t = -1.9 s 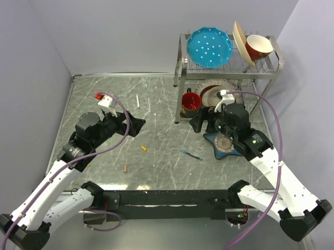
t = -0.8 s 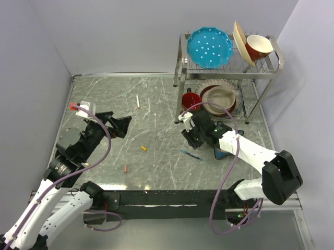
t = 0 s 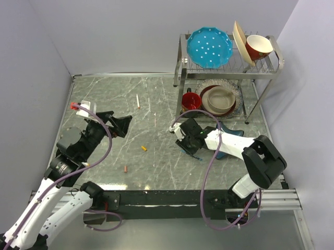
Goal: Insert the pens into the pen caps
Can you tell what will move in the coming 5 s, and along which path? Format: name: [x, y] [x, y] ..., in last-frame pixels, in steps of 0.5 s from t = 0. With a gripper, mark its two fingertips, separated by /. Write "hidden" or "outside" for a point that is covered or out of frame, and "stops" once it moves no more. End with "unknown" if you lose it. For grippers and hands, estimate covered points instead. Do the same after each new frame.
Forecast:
blue pen: [192, 155] [190, 154] [170, 146] [159, 145] [157, 146] [158, 149] [159, 149] [165, 142] [171, 140] [170, 143] [168, 143]
robot's left gripper: [113, 111]/[131, 115] [115, 116]/[131, 118] [129, 133]/[139, 132] [142, 131]/[149, 131] [150, 133]/[155, 134] [157, 136]/[157, 136] [157, 136]/[159, 136] [130, 114]/[145, 108] [91, 111]/[100, 97] [94, 105]/[100, 98] [102, 99]/[111, 101]
robot's right gripper: [187, 153]/[190, 149] [187, 152]/[187, 152] [167, 141]/[167, 141] [156, 141]/[156, 141] [154, 141]/[154, 141] [154, 148]/[158, 145] [158, 156]/[158, 156] [165, 151]/[165, 151] stops

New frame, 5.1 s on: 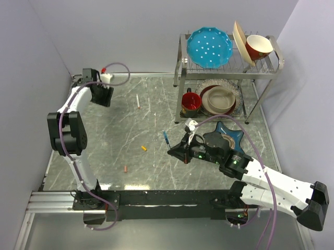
blue pen: [168, 143] [168, 142] [169, 139] [169, 138] [170, 137] [172, 136] [173, 136] [175, 133] [169, 135] [154, 146] [152, 146]
translucent blue pen cap: [99, 115] [99, 115] hidden hidden hidden hidden hidden hidden hidden [147, 123] [146, 122]
robot's left gripper: [101, 102]/[109, 105] [97, 104]/[105, 110] [98, 108]/[104, 114] [96, 112]/[102, 117] [99, 116]/[103, 119] [99, 120]/[103, 123] [101, 120]/[102, 121] [112, 124]/[112, 124] [139, 113]/[139, 113] [147, 124]/[147, 124] [147, 123]/[147, 123]
robot's right gripper: [168, 151]/[168, 151] [169, 149]/[169, 149] [170, 146]/[170, 146] [170, 145]/[170, 145] [171, 145]/[171, 145] [173, 143]/[173, 143] [173, 143]/[173, 143] [174, 141]/[174, 141] [169, 144]/[169, 144] [153, 155]/[153, 155] [151, 156]/[151, 156]

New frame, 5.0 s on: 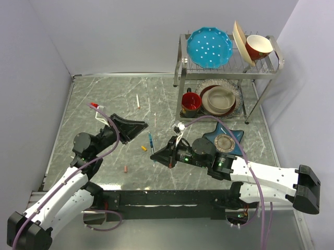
blue pen: [152, 146] [152, 146] [152, 146] [151, 146] [151, 147] [152, 145] [154, 143] [154, 141] [152, 142] [155, 149] [159, 148]
translucent blue pen cap: [146, 122] [147, 125] [149, 131] [149, 134] [147, 135] [148, 134] [149, 132] [148, 132] [148, 130] [153, 136] [157, 139]
robot's left gripper: [147, 123]/[147, 123] [147, 125]/[147, 125] [148, 131]/[148, 131] [145, 131]/[147, 136] [147, 123]/[149, 125] [150, 129]/[150, 130] [152, 125]/[152, 125] [148, 126]/[149, 126] [151, 121]/[151, 121] [155, 127]/[156, 127] [160, 130]/[160, 130]
robot's right gripper: [151, 156]/[151, 156] [151, 155]/[151, 155] [151, 155]/[151, 155] [151, 154]/[151, 154] [150, 158]/[150, 158] [154, 157]/[154, 157] [157, 151]/[157, 151] [158, 148]/[158, 148] [153, 148]/[153, 148] [165, 140]/[170, 134] [176, 145]/[183, 138]

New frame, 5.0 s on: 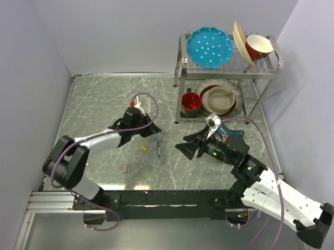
white pen with pink tip: [138, 101] [138, 101] hidden [138, 101] [138, 101] [133, 109] [137, 118] [148, 126] [156, 134] [158, 134] [159, 133]
robot's left gripper: [160, 130]/[160, 130] [159, 131]/[161, 130] [149, 125]/[155, 123] [136, 99]/[142, 97] [133, 99]/[139, 97] [134, 101]/[135, 101] [130, 125]/[131, 125] [146, 126]/[147, 125] [156, 131]/[157, 130] [156, 132]/[157, 132] [153, 135]/[158, 134]
robot's right gripper: [176, 145]/[183, 138] [178, 144]/[186, 137] [181, 144]/[189, 137] [183, 144]/[192, 138] [184, 143]/[193, 137] [184, 142]/[193, 135] [185, 142]/[194, 138] [172, 147]/[181, 145] [160, 146]/[168, 144] [152, 145]/[158, 143] [156, 141]/[156, 141]

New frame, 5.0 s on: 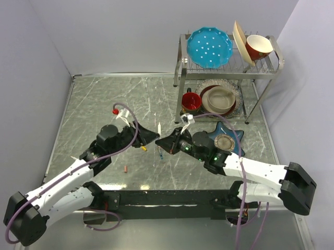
white pen with pink tip: [159, 133] [178, 133] [192, 132] [197, 133] [200, 134] [201, 134] [198, 136] [184, 144] [168, 152] [161, 152] [160, 150]
pink pen cap: [126, 169] [126, 169] [126, 169] [126, 169] [126, 169] [126, 169] [126, 167] hidden [152, 124] [156, 128] [156, 132]
robot's left gripper: [153, 135]/[158, 134] [127, 140]/[144, 137] [120, 166]/[133, 164] [121, 169]/[131, 168] [124, 170]/[130, 170] [123, 170]/[129, 169] [127, 168]/[127, 168] [142, 141]/[142, 141] [154, 122]/[154, 122] [157, 131]/[157, 131] [157, 133]/[157, 133]
robot's right gripper: [157, 141]/[157, 141] [174, 138]/[174, 138] [186, 138]/[187, 138] [190, 139]/[191, 138] [192, 140]/[193, 139] [194, 140]/[195, 140] [193, 141]/[193, 141] [179, 152]/[179, 151] [163, 162]/[164, 161] [158, 158]/[159, 157] [158, 156]/[159, 156]

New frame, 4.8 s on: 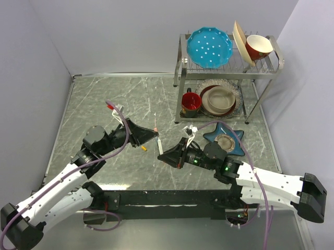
white pen with pink tip: [160, 149] [160, 150] [160, 150] [159, 149] [159, 149] [158, 147] [159, 146] [159, 145] [159, 146] [158, 145] [156, 139]
pink pen cap: [156, 132] [156, 133] [155, 133] [154, 135] [154, 135] [155, 134] [156, 132] [156, 131] [156, 132] [153, 132] [149, 129]
robot's left gripper: [157, 132]/[157, 132] [158, 134]/[158, 134] [157, 135]/[157, 135] [155, 136]/[155, 136] [156, 136]/[156, 136] [154, 136]/[156, 137] [153, 136]/[158, 141] [155, 126]/[159, 131] [160, 132]/[160, 133] [156, 130]/[156, 130] [152, 126]/[152, 126]
robot's right gripper: [158, 156]/[159, 156] [158, 156]/[158, 155] [158, 156]/[159, 155] [158, 156]/[159, 155] [157, 155]/[158, 154] [156, 152]/[156, 151] [156, 150]/[156, 149] [157, 152]/[158, 151] [157, 154]/[157, 153] [156, 150]/[156, 149] [158, 142]/[159, 141]

